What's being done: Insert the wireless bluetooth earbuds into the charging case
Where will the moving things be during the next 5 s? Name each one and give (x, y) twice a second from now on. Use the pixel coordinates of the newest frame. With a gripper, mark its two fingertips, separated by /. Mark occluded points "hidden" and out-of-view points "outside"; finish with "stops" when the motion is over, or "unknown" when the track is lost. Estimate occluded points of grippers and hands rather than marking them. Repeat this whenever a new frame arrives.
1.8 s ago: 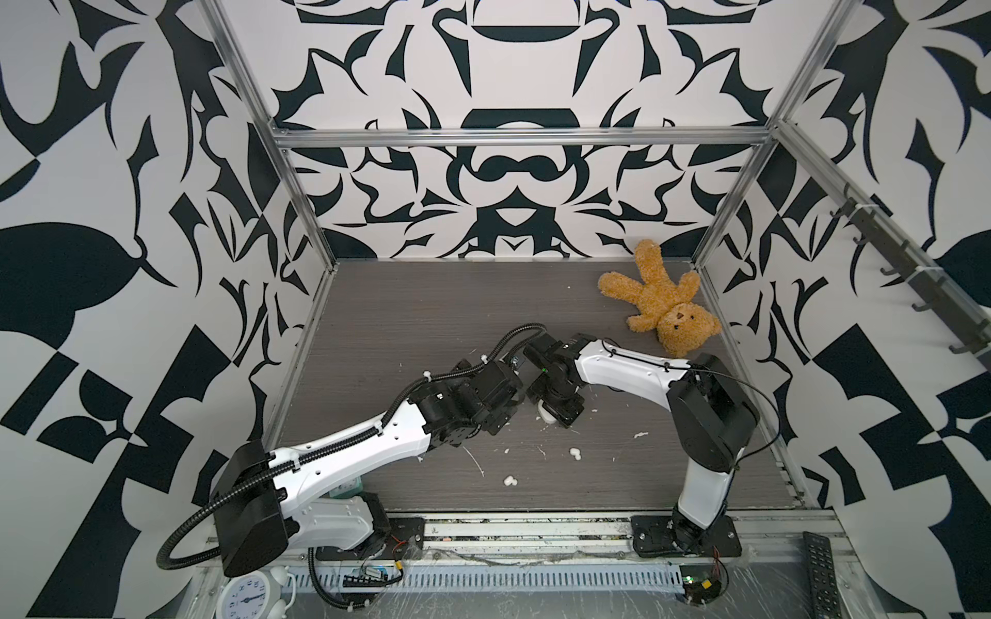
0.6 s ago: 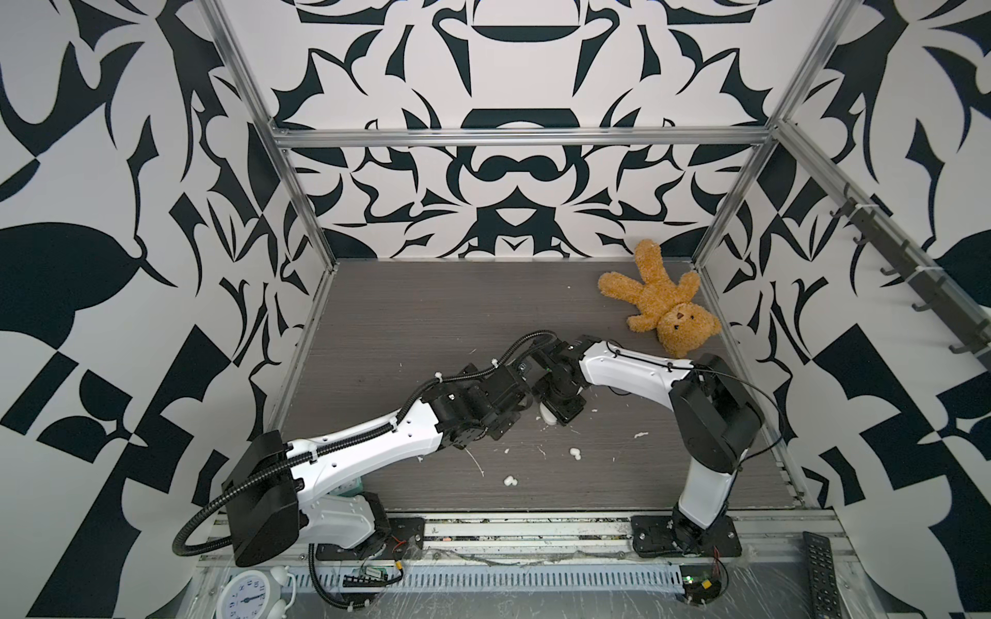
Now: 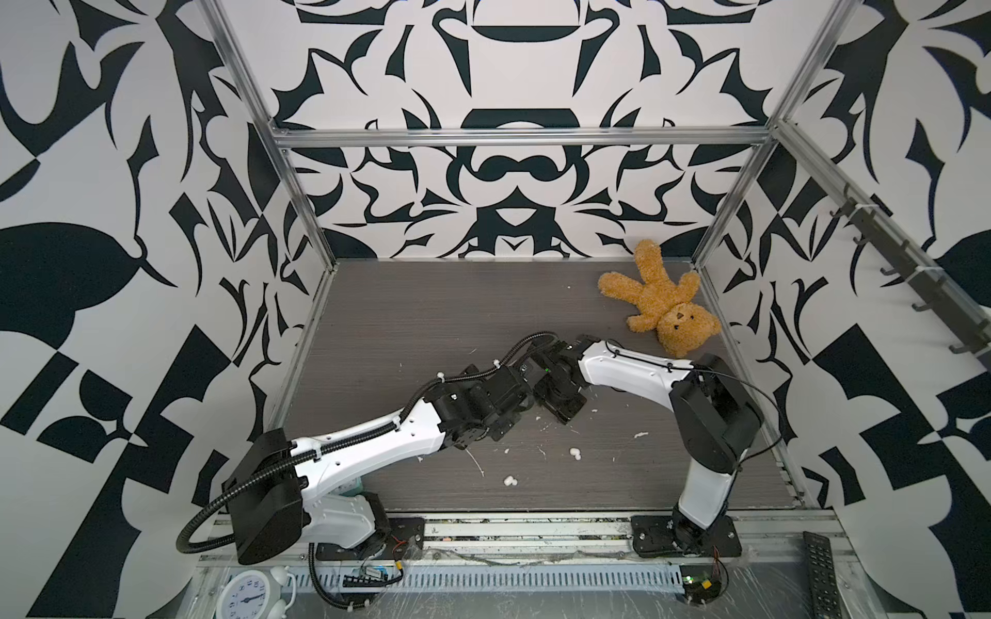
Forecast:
white charging case: hidden hidden (581, 321) (582, 319) (582, 319) (582, 319) (582, 319) (582, 319) (582, 321) (576, 321) (555, 343)
robot's left gripper: (474, 376)/(504, 409) (470, 371)/(501, 403) (459, 369)/(494, 399) (455, 369)/(491, 398) (455, 371)/(491, 399) (455, 371)/(491, 399) (456, 372)/(491, 400) (457, 372)/(491, 401) (457, 373)/(491, 402) (457, 373)/(493, 402) (479, 382)/(506, 423)
robot's right gripper: (543, 405)/(559, 420) (543, 365)/(574, 384) (558, 313)/(593, 324) (571, 309)/(602, 325) (568, 315)/(596, 330) (568, 311)/(593, 324) (569, 313)/(592, 326) (571, 315)/(591, 326) (571, 316)/(590, 326) (565, 312)/(584, 324) (535, 342)/(555, 348)

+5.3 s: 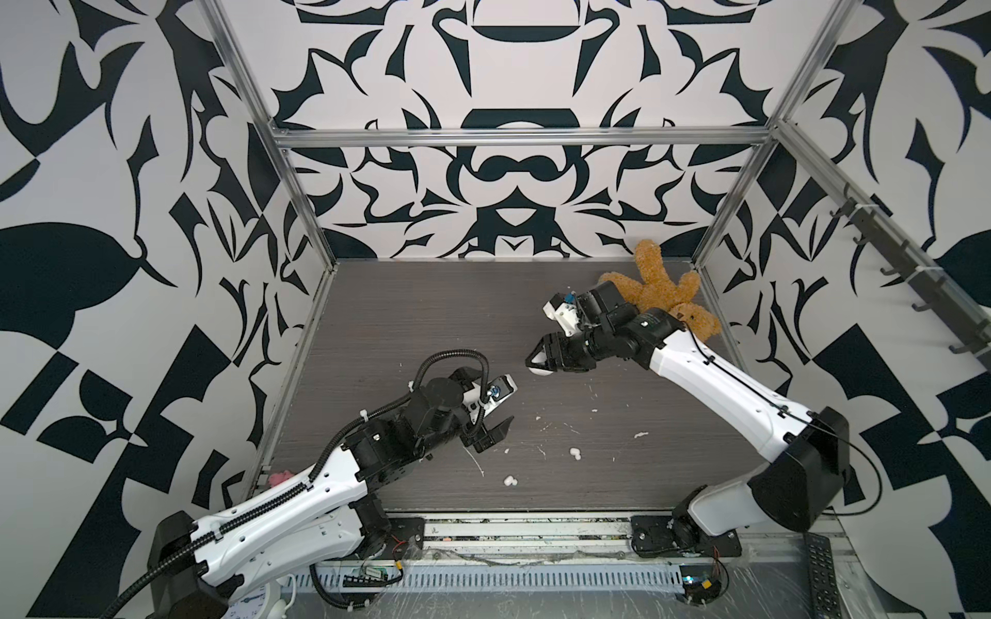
white charging case: (540, 364) (531, 393) (521, 403) (517, 404) hidden hidden hidden hidden hidden hidden hidden
robot's left gripper: (486, 373)/(511, 416) (502, 387)/(519, 434) (503, 382)/(521, 425) (503, 382)/(520, 419) (505, 387)/(519, 417) (506, 388)/(518, 414) (508, 392)/(517, 412) (505, 389)/(515, 409) (504, 387)/(514, 406) (505, 386)/(515, 406) (513, 409)/(521, 430)
robot's right gripper: (527, 363)/(545, 364) (515, 398)/(531, 391) (504, 410)/(518, 400) (501, 410)/(514, 400) (499, 409)/(512, 399) (497, 407)/(510, 398) (496, 407)/(510, 398) (495, 406)/(508, 396) (492, 406)/(508, 395) (498, 407)/(520, 391) (524, 409)/(543, 383)

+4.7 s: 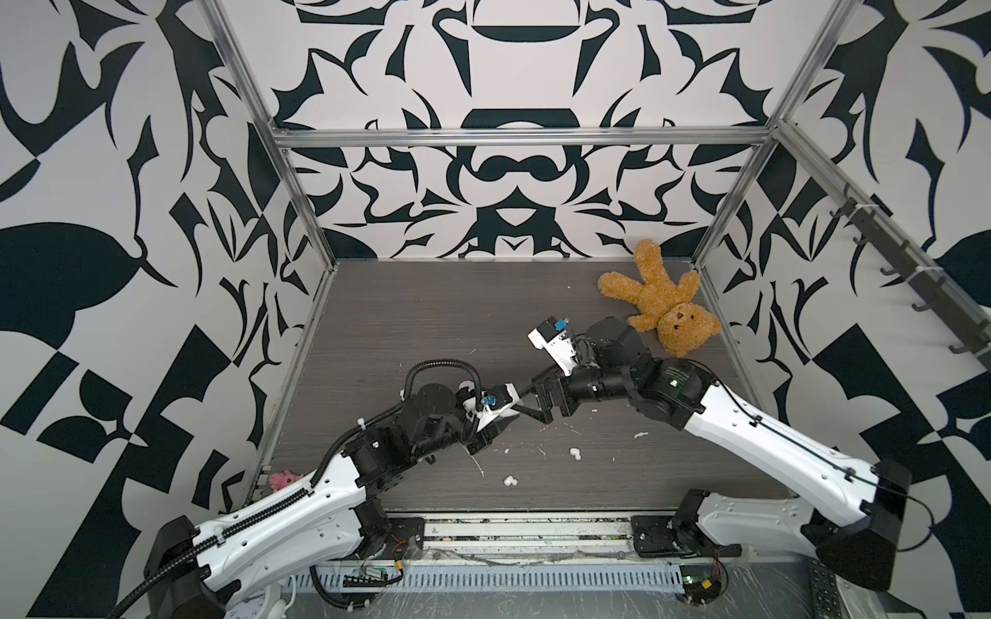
robot's left gripper: (507, 395)/(516, 414) (516, 418)/(524, 438) (520, 427)/(525, 446) (522, 432)/(526, 451) (522, 435)/(525, 455) (521, 437)/(524, 457) (520, 435)/(523, 454) (519, 434)/(522, 453) (522, 444)/(523, 464) stops
robot's right gripper: (509, 403)/(531, 383) (530, 418)/(547, 390) (527, 434)/(540, 404) (517, 447)/(530, 413) (524, 445)/(537, 409) (525, 447)/(539, 413) (525, 442)/(539, 410) (524, 433)/(541, 400) (525, 422)/(542, 396) (525, 425)/(528, 417) (527, 424)/(528, 421)

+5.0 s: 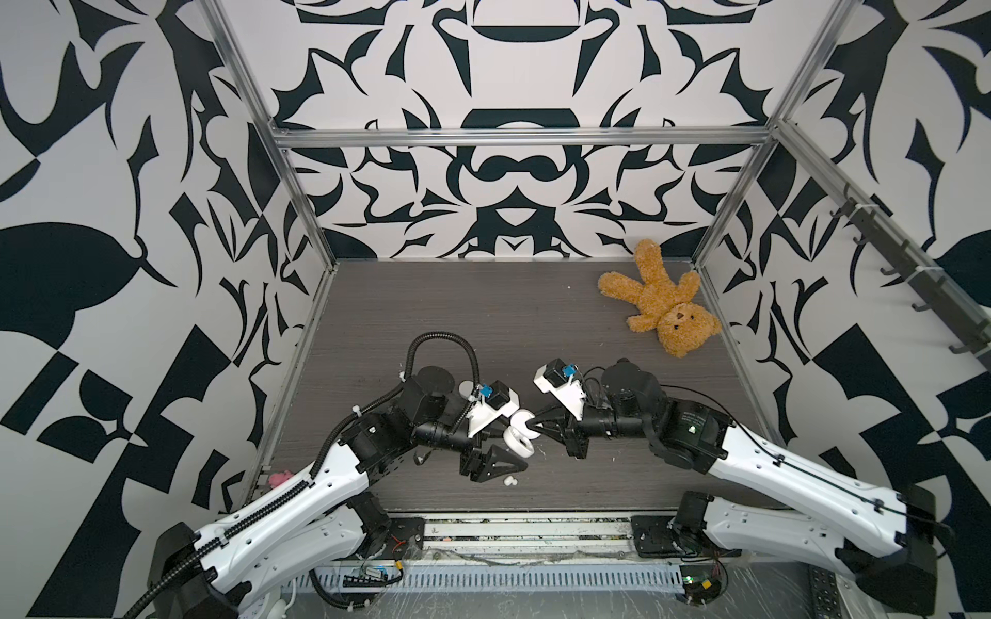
white charging case: (520, 433) (528, 398) (526, 387) (519, 389) stops
robot's left gripper: (521, 435)/(525, 467) (497, 398)/(514, 446) (413, 346)/(461, 362) (399, 347)/(448, 355) (401, 347)/(449, 355) (401, 347)/(450, 355) (401, 347)/(450, 355) (409, 347)/(457, 359) (427, 357)/(471, 374) stops
robot's right gripper: (527, 423)/(528, 420) (537, 382)/(539, 379) (530, 382)/(531, 378) (523, 378)/(523, 374) (520, 384)/(520, 381) (518, 385)/(519, 378) (514, 380)/(518, 362) (522, 360)/(552, 327) (549, 408)/(584, 396) (566, 451)/(603, 450) (563, 457)/(590, 459)

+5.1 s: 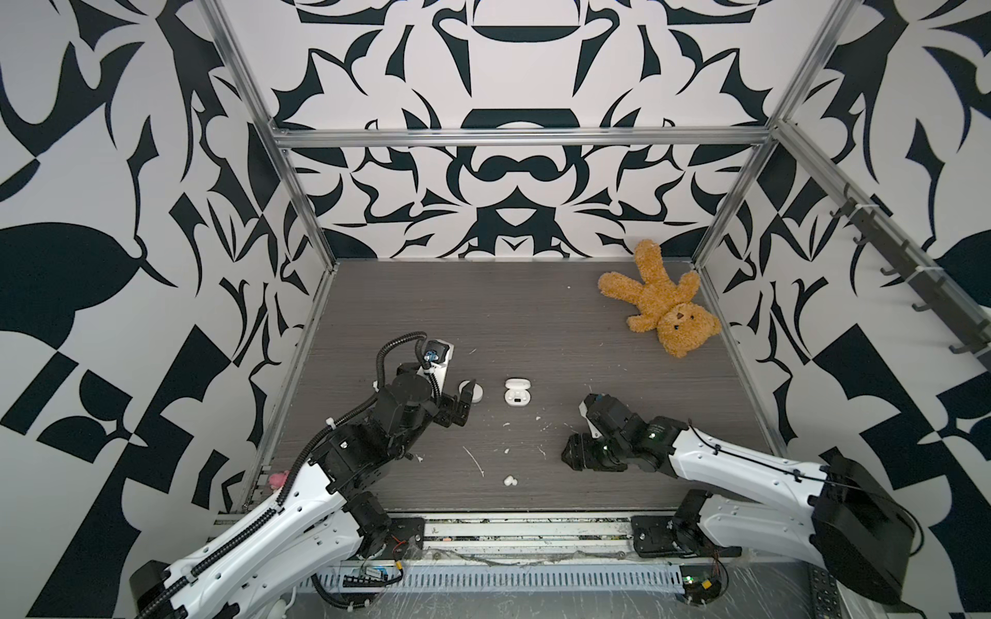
robot's right gripper: (563, 458)/(588, 460) (558, 461)/(578, 461) (556, 456)/(576, 455) (569, 455)/(583, 454) (571, 451)/(582, 450) (571, 455)/(580, 455) (568, 453)/(575, 453) (563, 451)/(571, 451) (561, 450)/(568, 450) (568, 450)/(573, 450) (566, 432)/(571, 432)

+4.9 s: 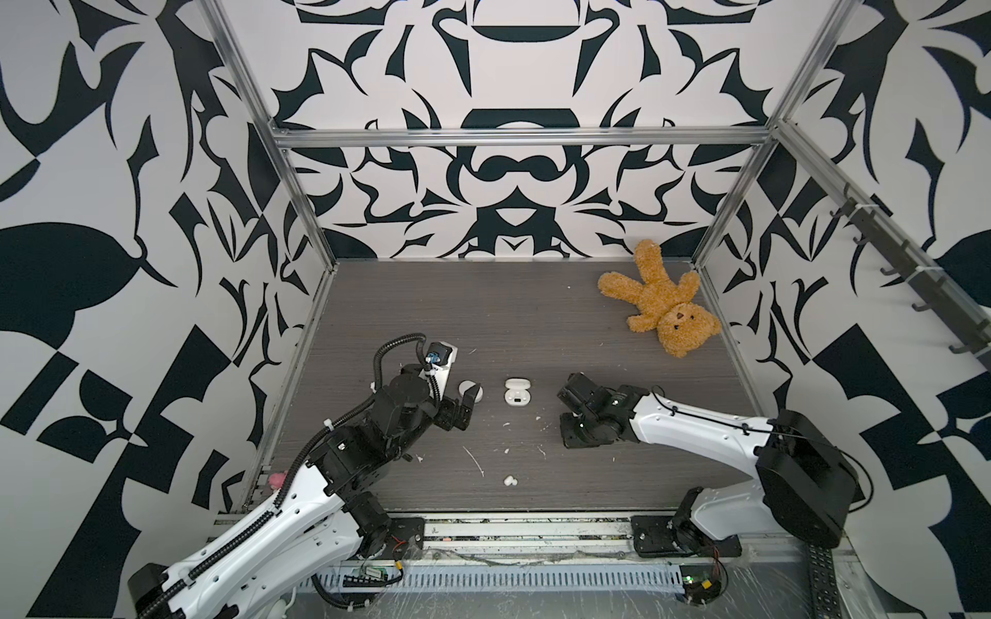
robot's right gripper: (568, 437)/(573, 437) (550, 411)/(555, 410) (535, 391)/(540, 389) (526, 389)/(531, 387) (524, 388)/(529, 386) (523, 392)/(527, 390) stops

